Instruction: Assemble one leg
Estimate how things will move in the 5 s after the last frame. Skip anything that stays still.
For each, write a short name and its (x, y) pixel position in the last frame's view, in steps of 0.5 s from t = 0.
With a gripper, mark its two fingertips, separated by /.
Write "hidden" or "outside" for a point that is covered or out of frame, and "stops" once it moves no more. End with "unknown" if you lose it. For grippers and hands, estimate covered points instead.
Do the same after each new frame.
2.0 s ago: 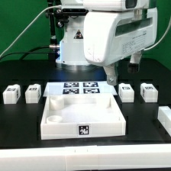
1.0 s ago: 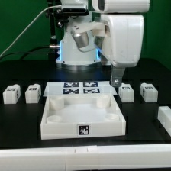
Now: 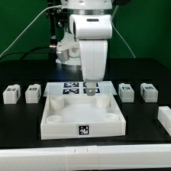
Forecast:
white square tabletop: (83, 115) (82, 115) (82, 115) (81, 115) (84, 115) (102, 119) (127, 126) (128, 127) (129, 129) (130, 130) (130, 130)
gripper: (90, 93)/(87, 83) (82, 105)/(81, 94) (78, 106)/(78, 98) (78, 102)/(78, 101) (78, 102)/(78, 101) (96, 104)/(95, 103) (118, 112)/(118, 111) (120, 115)/(120, 114) (120, 116)/(119, 112) (121, 121)/(118, 108) (121, 121)/(118, 108)

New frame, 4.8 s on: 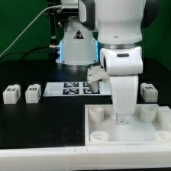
gripper: (121, 121)/(118, 108) (121, 116)/(120, 103) (136, 101)/(148, 91) (137, 96)/(161, 90) (146, 93)/outside (147, 87)/outside (143, 87)/(169, 87) (141, 89)/(166, 89) (140, 90)/(163, 91) (142, 91)/(161, 91) (146, 91)/(157, 91)

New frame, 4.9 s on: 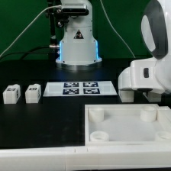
white table leg with markers: (151, 92) (151, 89) (152, 86) (161, 73) (168, 63) (168, 64) (169, 73) (169, 83) (168, 99) (167, 111) (167, 115)
gripper: (146, 91)/(157, 91) (146, 91)/(157, 91) (146, 84)/(156, 83) (152, 67)/(164, 66) (164, 61)/outside (163, 62)/outside outside (163, 86)/outside (159, 100)/outside (159, 109)/outside (159, 114)/outside

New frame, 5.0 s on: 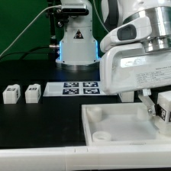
gripper: (159, 114)/outside (159, 115)/outside (149, 116)/outside (149, 116)/outside (150, 106)/outside (154, 107)/outside (157, 111)/outside (163, 109)/outside (161, 110)/outside (162, 108)/outside (168, 108)/outside

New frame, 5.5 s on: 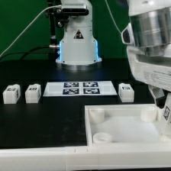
white table leg with markers: (169, 116) (169, 116) (169, 116) (167, 117) (167, 117) (168, 117) (168, 118) (168, 118) (167, 118) stops
gripper: (164, 108)/outside (158, 111)/outside (160, 115)/outside (161, 115)/outside (169, 114)/outside (166, 114)/outside (156, 115)/outside (152, 119)/outside (161, 118)/outside (158, 117)/outside (165, 115)/outside

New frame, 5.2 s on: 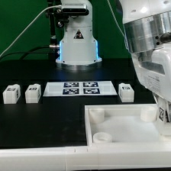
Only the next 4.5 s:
gripper: (166, 115)/outside (159, 110)/outside (152, 115)/outside (158, 116)/outside (158, 115)/outside (156, 113)/(167, 117) (162, 110)/(169, 116) (153, 110)/outside (150, 114)/outside (160, 114)/outside

